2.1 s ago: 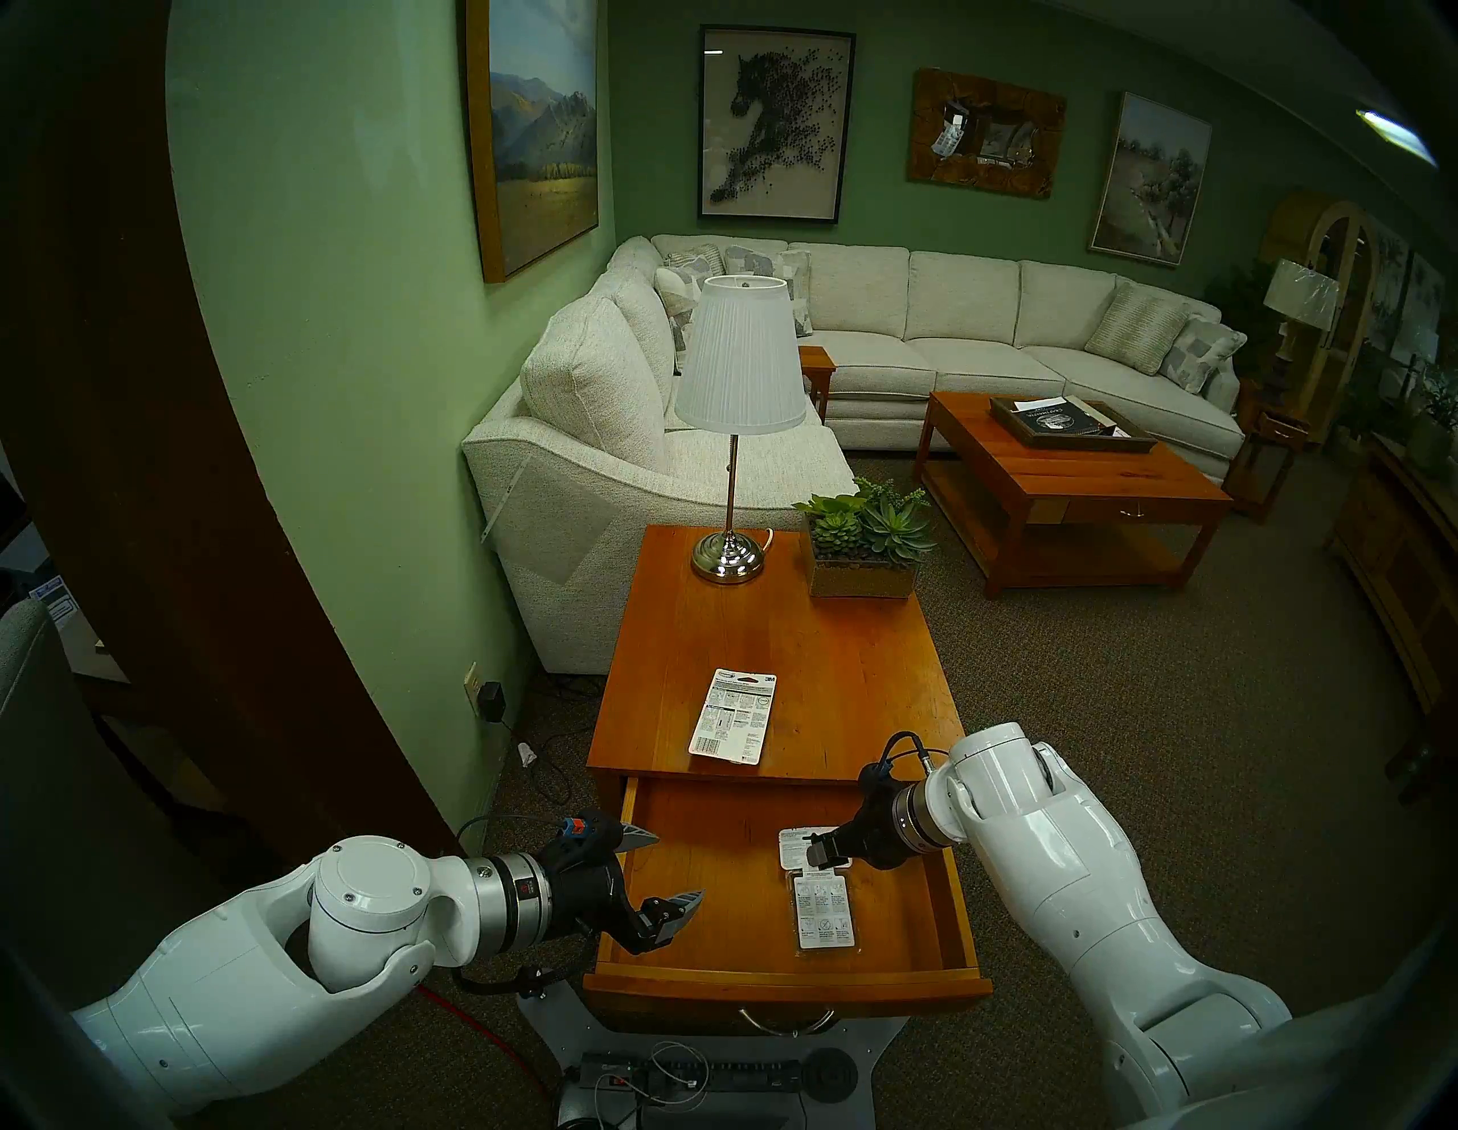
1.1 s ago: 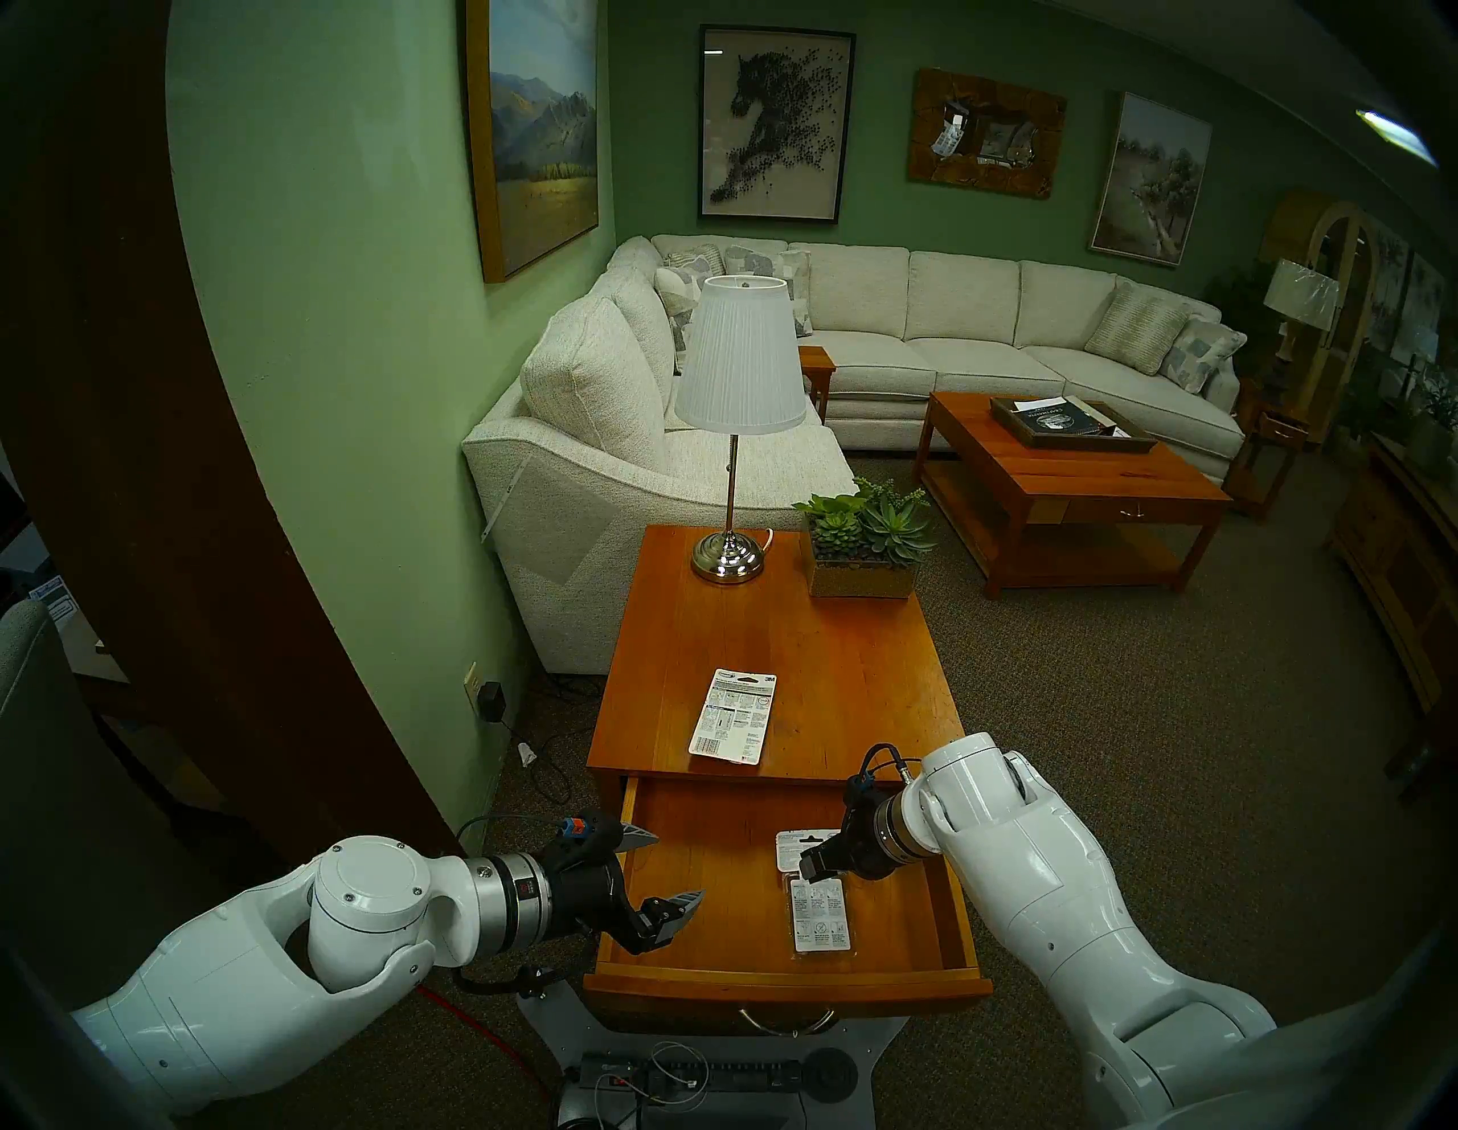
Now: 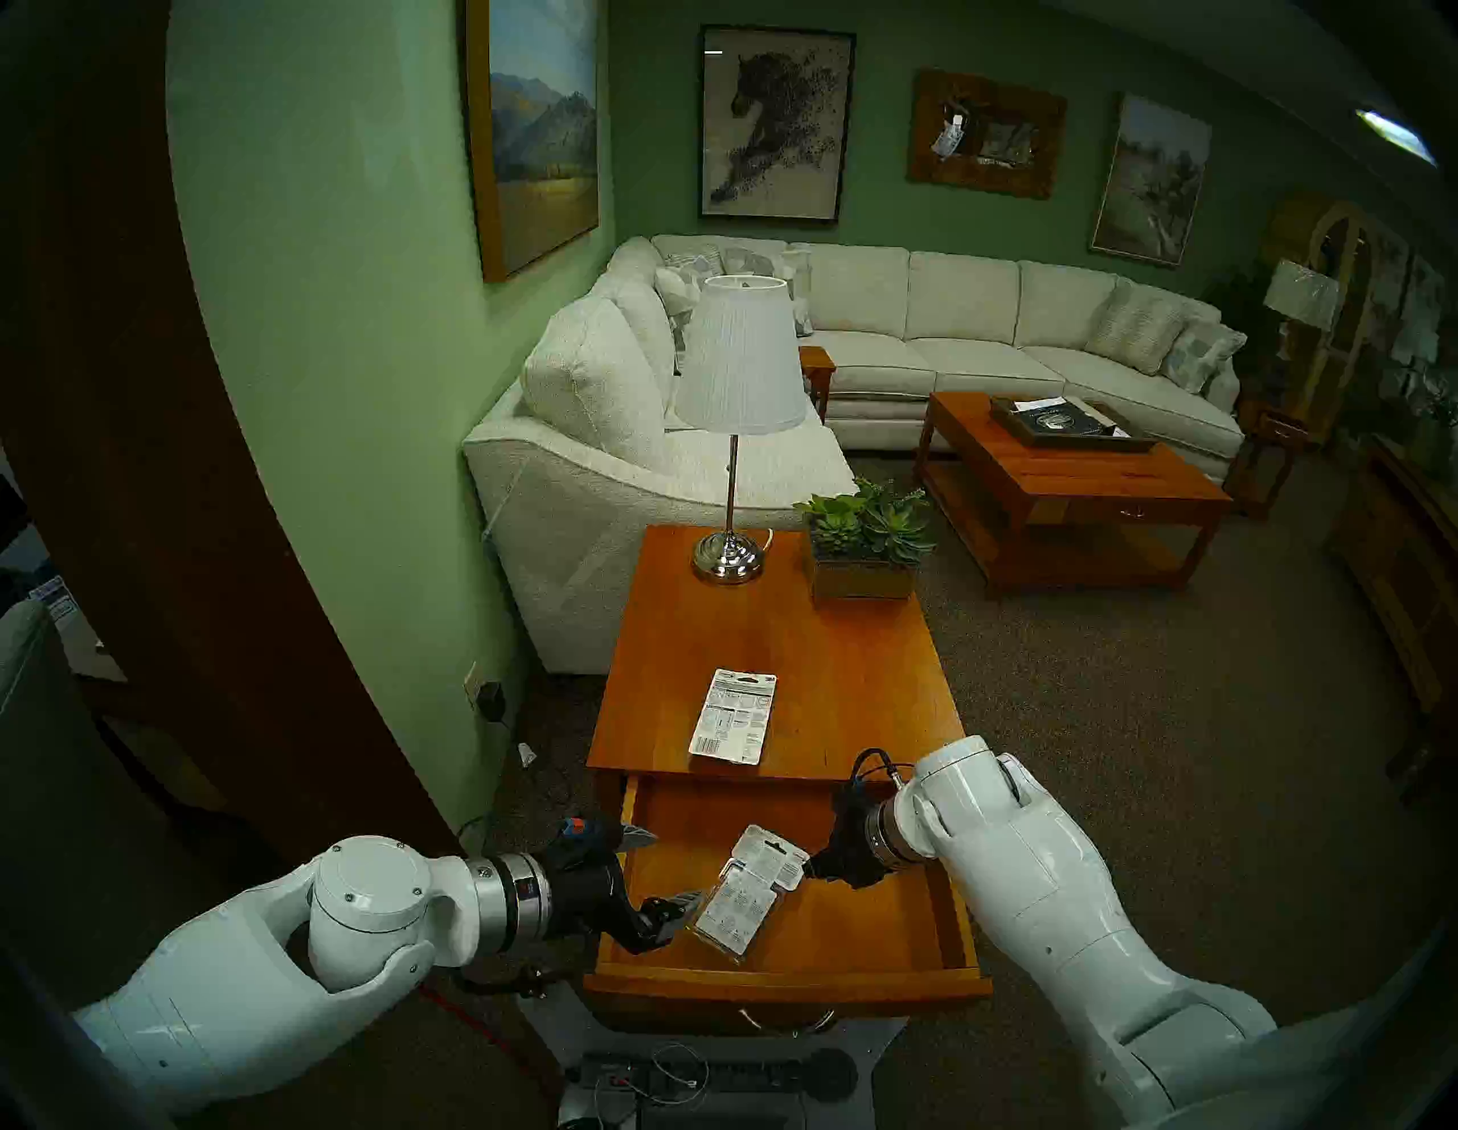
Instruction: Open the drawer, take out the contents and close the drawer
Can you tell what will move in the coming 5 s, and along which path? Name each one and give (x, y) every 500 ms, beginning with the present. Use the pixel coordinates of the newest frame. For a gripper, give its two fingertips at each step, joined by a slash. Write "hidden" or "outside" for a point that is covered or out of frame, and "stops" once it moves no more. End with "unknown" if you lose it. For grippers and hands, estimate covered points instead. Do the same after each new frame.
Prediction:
white plastic blister pack: (747, 893) (745, 893) (745, 893) (745, 893) (745, 893) (743, 893) (743, 895) (752, 899) (784, 884) (827, 802) (838, 763)
robot's right gripper: (833, 868)/(832, 869) (831, 855)/(830, 855) (857, 859)/(811, 876) (848, 884)/(803, 896) (840, 872)/(794, 885) (830, 866)/(785, 876) (820, 876)/(789, 881) (811, 880)/(810, 880) (842, 864)/(841, 864) (871, 800)/(870, 800) (890, 757)/(889, 758)

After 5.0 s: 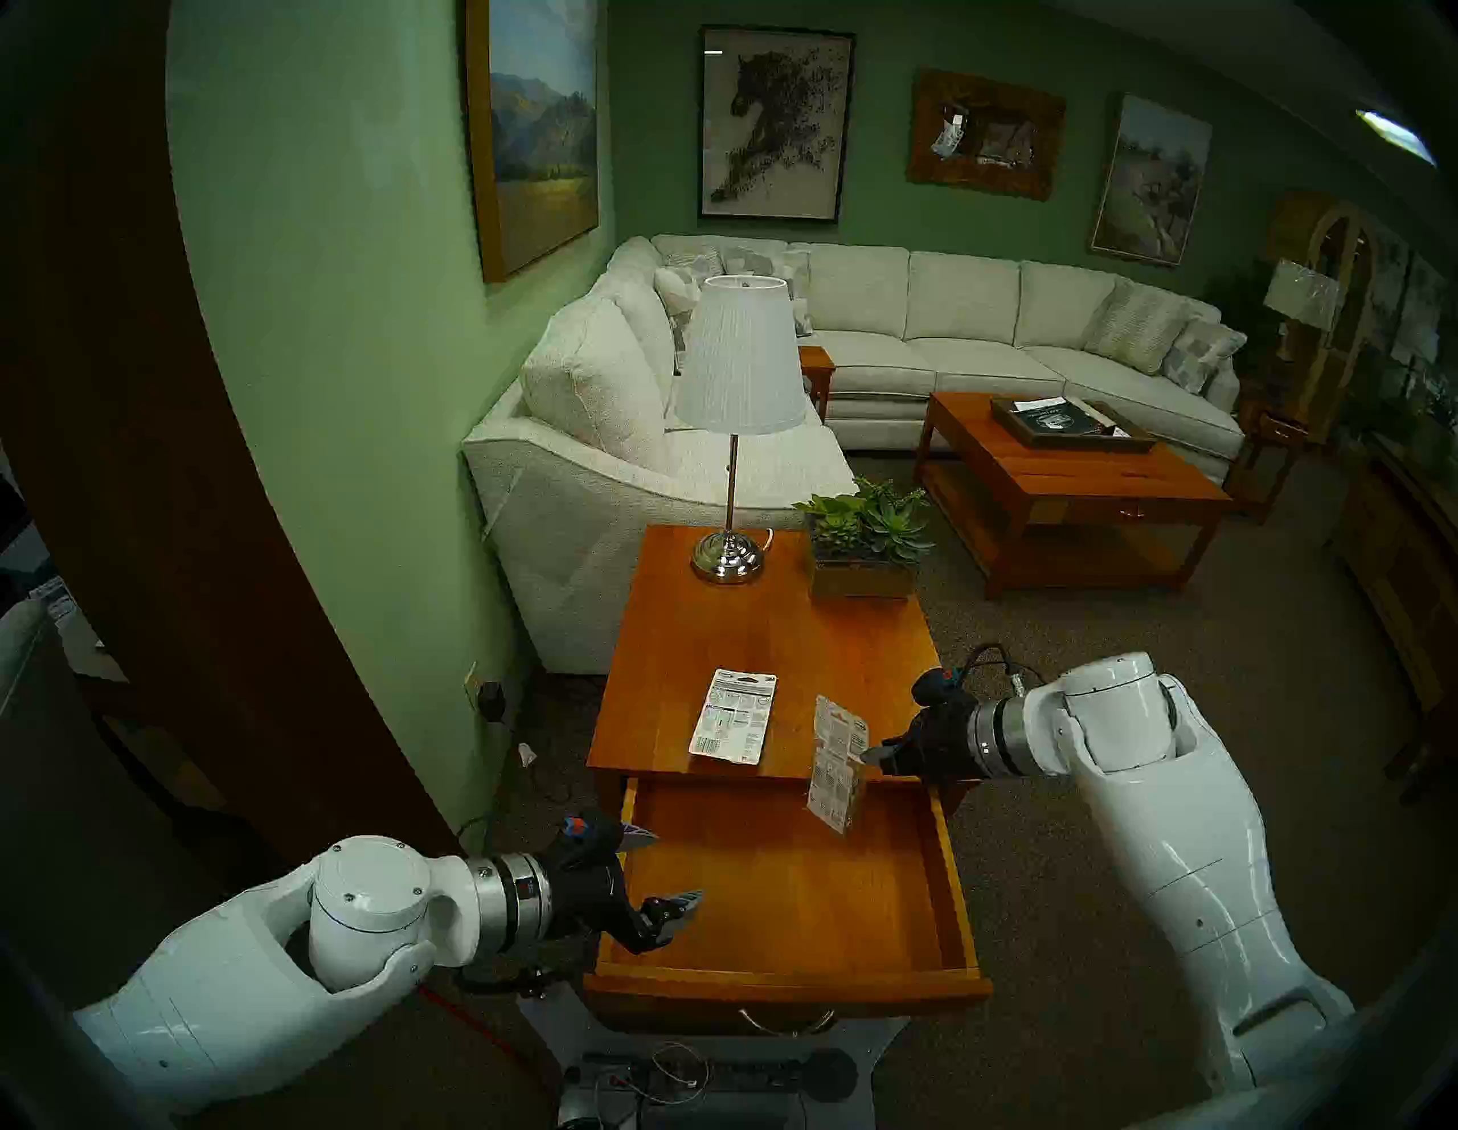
white plastic blister pack: (838, 763) (836, 740) (833, 716) (827, 726) (816, 786) (804, 846) (800, 870) stops
robot's right gripper: (890, 757)/(889, 758) (899, 720)/(898, 720) (905, 673)/(904, 673) (877, 700)/(875, 700) (874, 708)/(873, 709) (901, 680)/(861, 689) (904, 701)/(864, 715) (887, 768)/(849, 788) (884, 822)/(846, 839) (881, 845)/(842, 858) (886, 848)/(849, 860)

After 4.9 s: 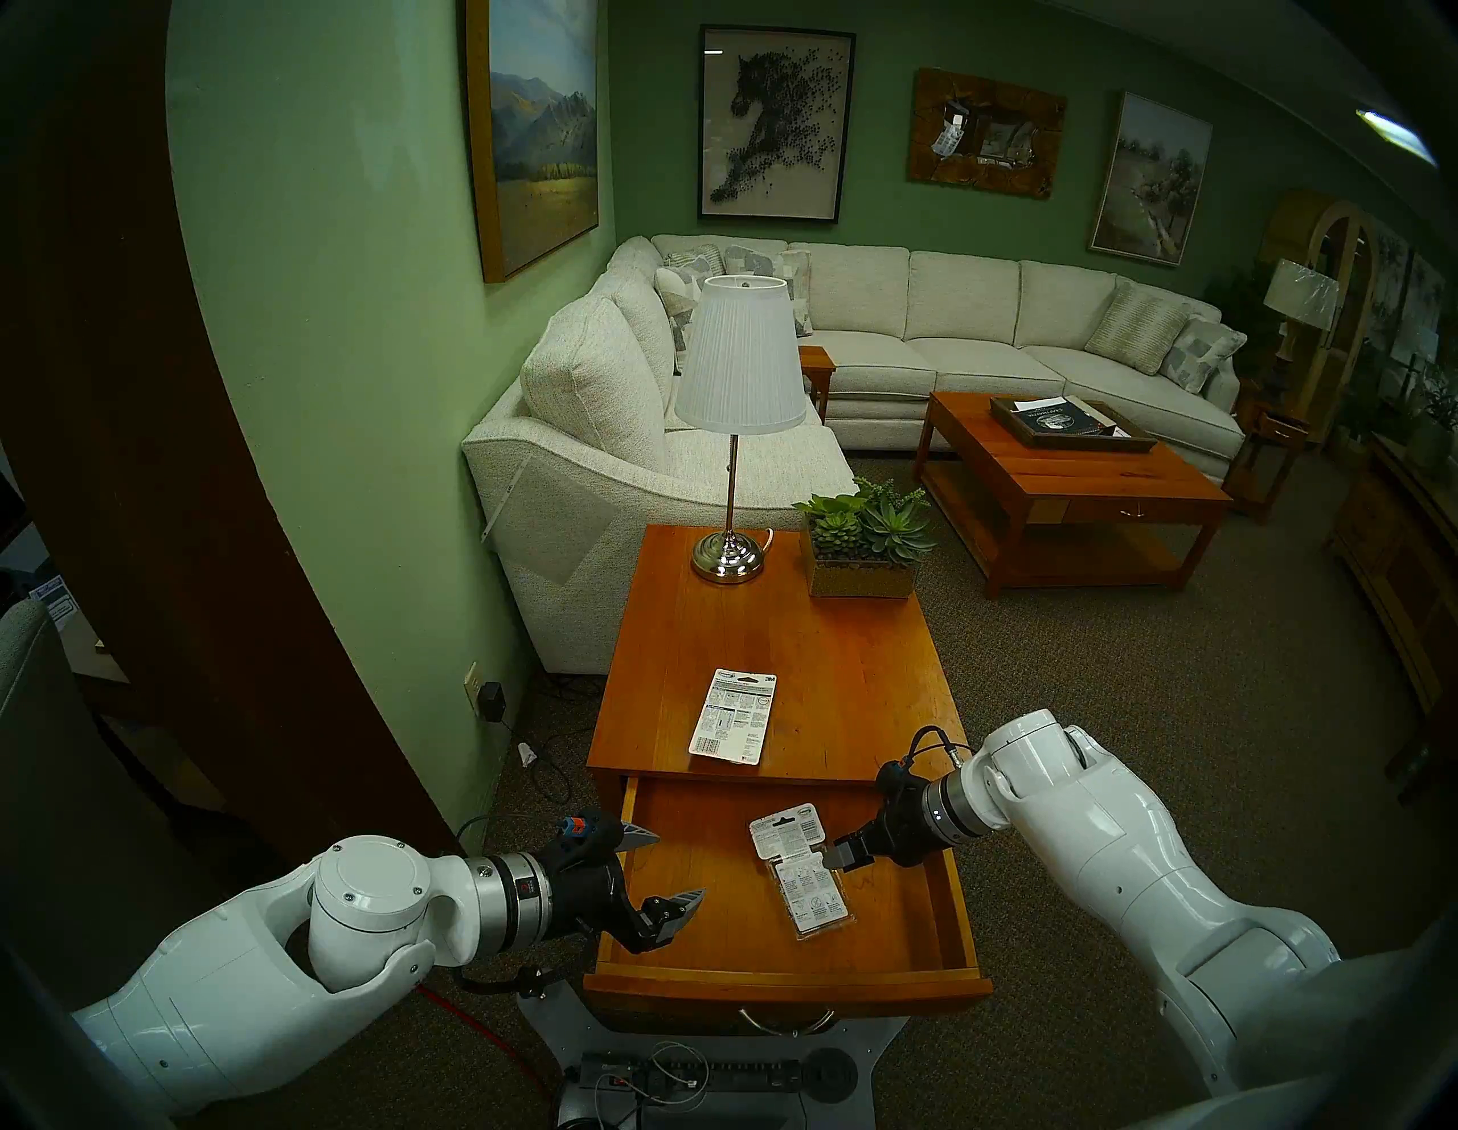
white plastic blister pack: (800, 870) (800, 870) (800, 870) (794, 872) (785, 873) (804, 842) (829, 804) (854, 766) (841, 721) (822, 691) (814, 687)
robot's right gripper: (886, 846)/(848, 858) (875, 852)/(838, 866) (864, 860)/(828, 875) (852, 867)/(826, 879) (838, 865)/(838, 865) (847, 860)/(846, 861) (879, 814)/(878, 815) (914, 755)/(913, 756) (904, 711)/(903, 711) (874, 682)/(873, 682) (864, 684)/(863, 683)

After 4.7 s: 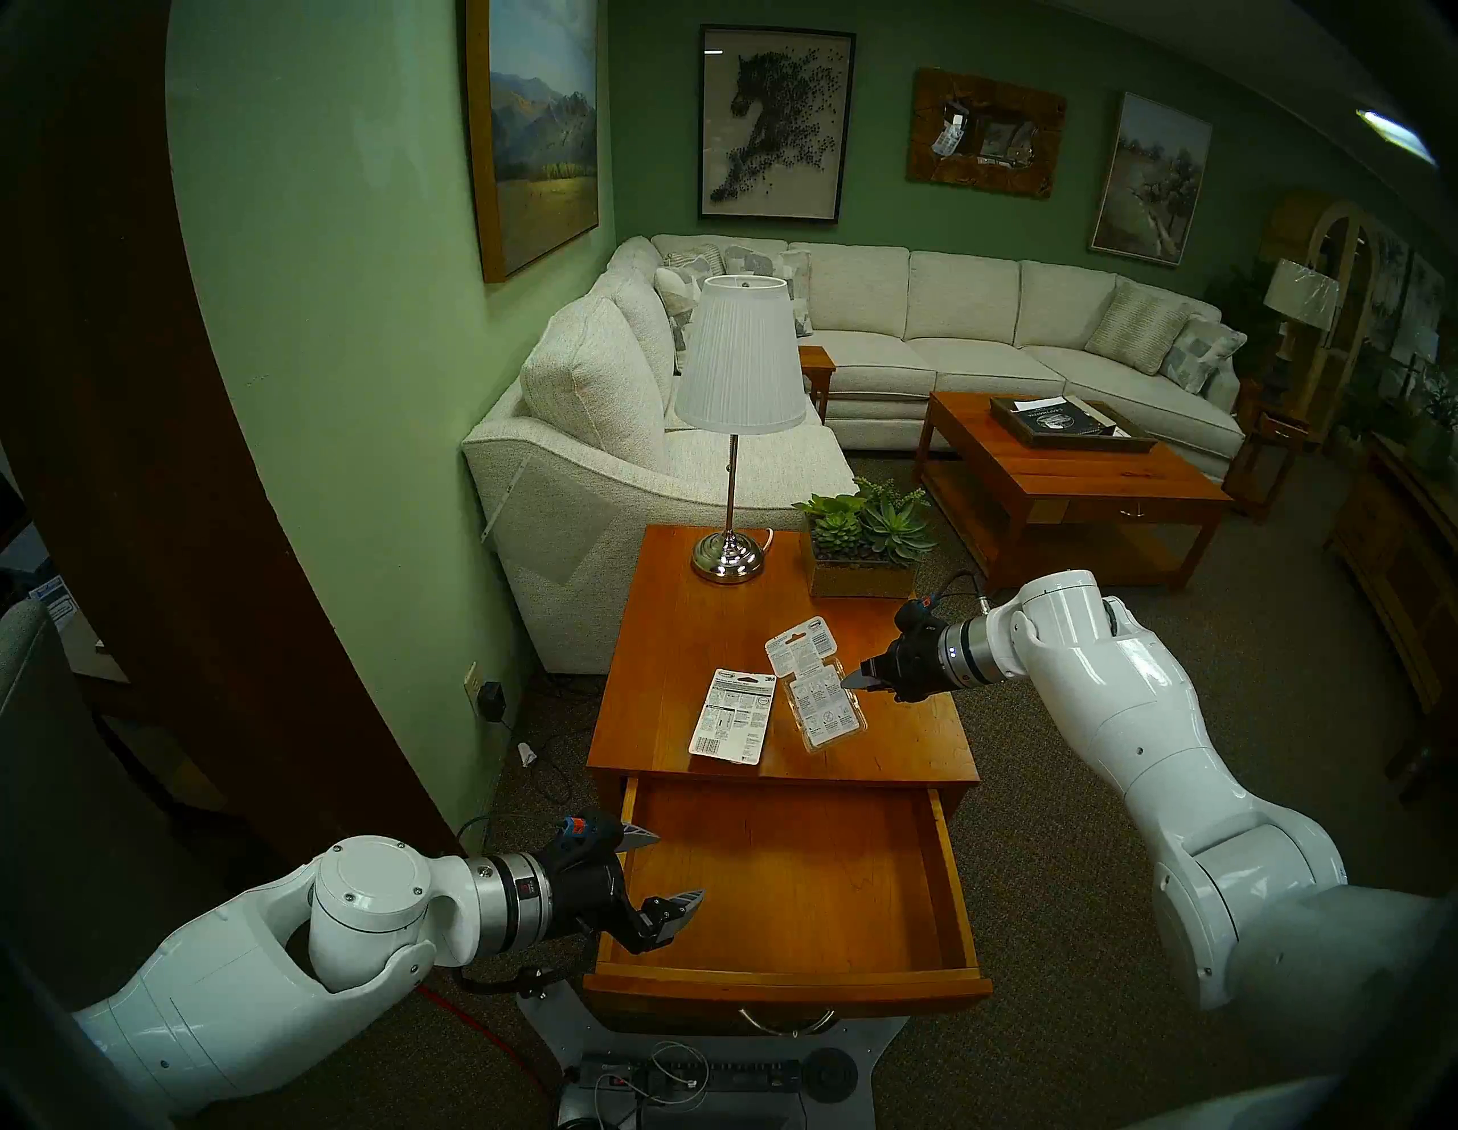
robot's right gripper: (870, 682)/(869, 682) (864, 688)/(863, 688) (880, 702)/(844, 689) (887, 686)/(847, 676) (901, 674)/(864, 674) (938, 705)/(903, 707) (965, 718)/(932, 726) (978, 725)/(947, 739) (991, 743)/(963, 762) (1008, 763)/(984, 785) (1033, 783)/(1012, 806)

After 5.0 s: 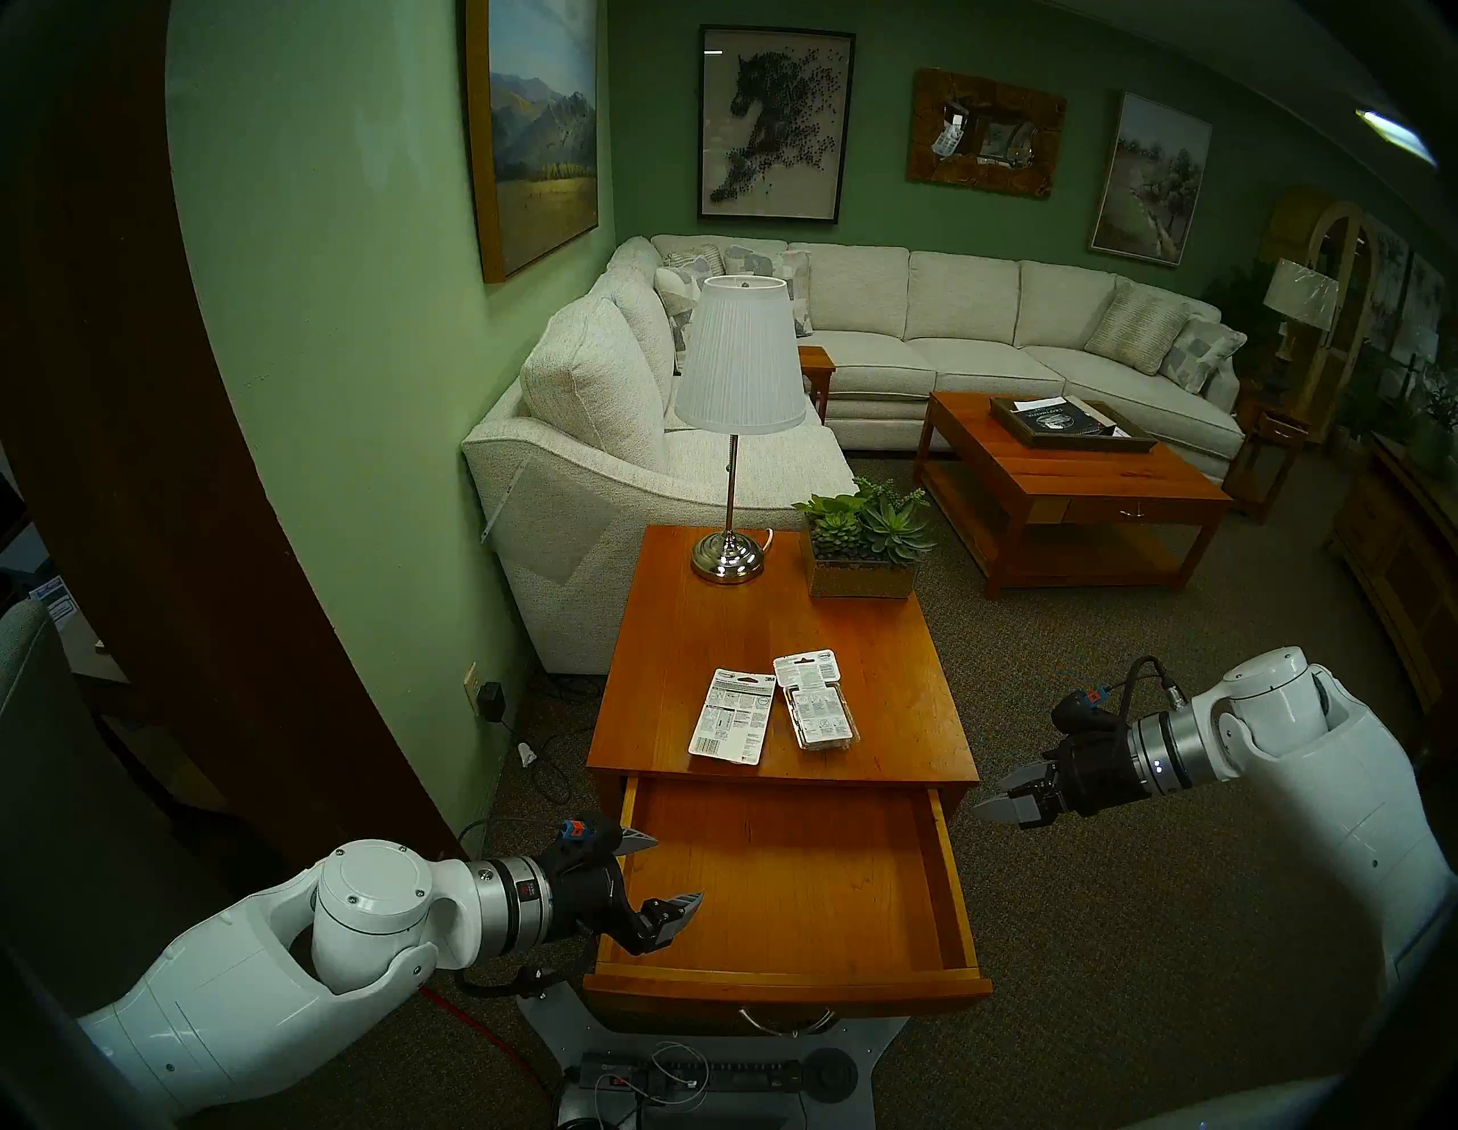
wooden drawer with metal handle: (786, 884) (786, 884) (786, 884) (786, 884) (786, 884) (786, 884) (786, 884) (786, 884) (786, 858) (784, 821) (782, 795)
robot's right gripper: (1033, 783)/(1012, 806) (1051, 786)/(1027, 814) (1061, 804)/(1026, 830) (1071, 862)/(1024, 886) (1082, 933)/(1024, 955) (1059, 1016)/(998, 1040) (1017, 1048)/(958, 1070) (987, 1020)/(929, 1038) (973, 984)/(916, 998) (964, 935)/(907, 944) (951, 900)/(896, 906)

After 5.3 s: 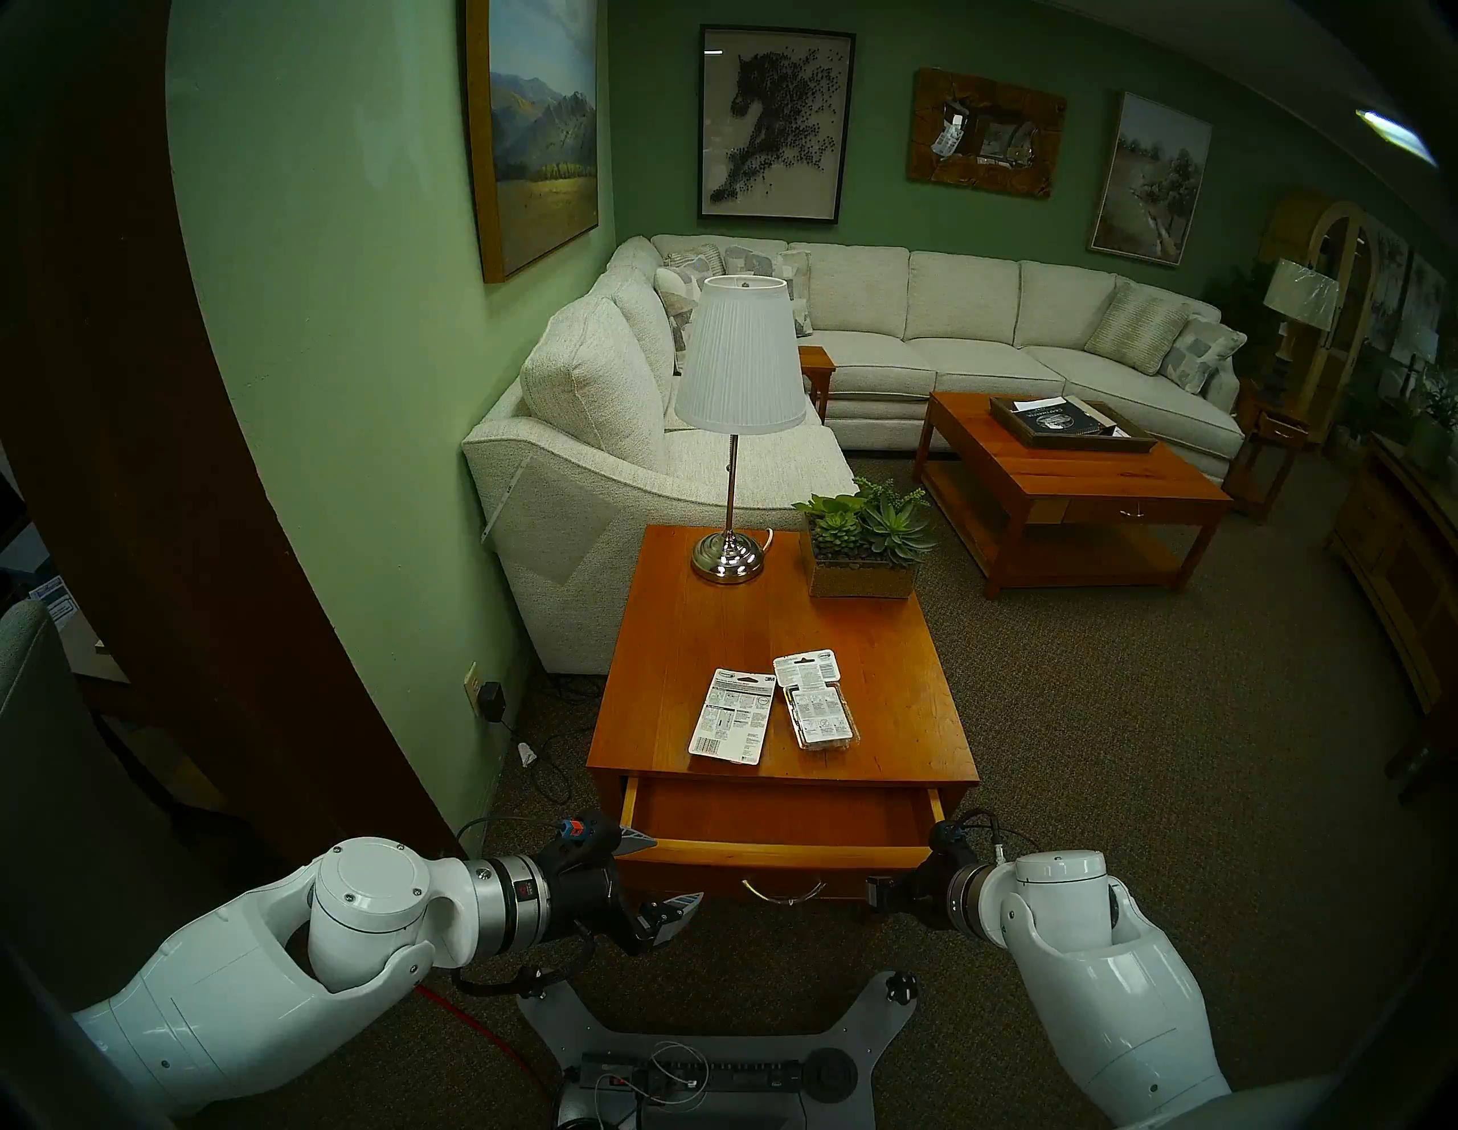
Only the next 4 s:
wooden drawer with metal handle: (781, 781) (779, 761) (777, 740) (775, 728) stops
robot's right gripper: (940, 888)/(885, 893) (924, 864)/(869, 868) (910, 840)/(856, 844) (902, 815)/(849, 818) (909, 807)/(857, 810) (931, 806)/(880, 809) (923, 841)/(873, 845) (943, 834)/(892, 840) (964, 793)/(913, 803)

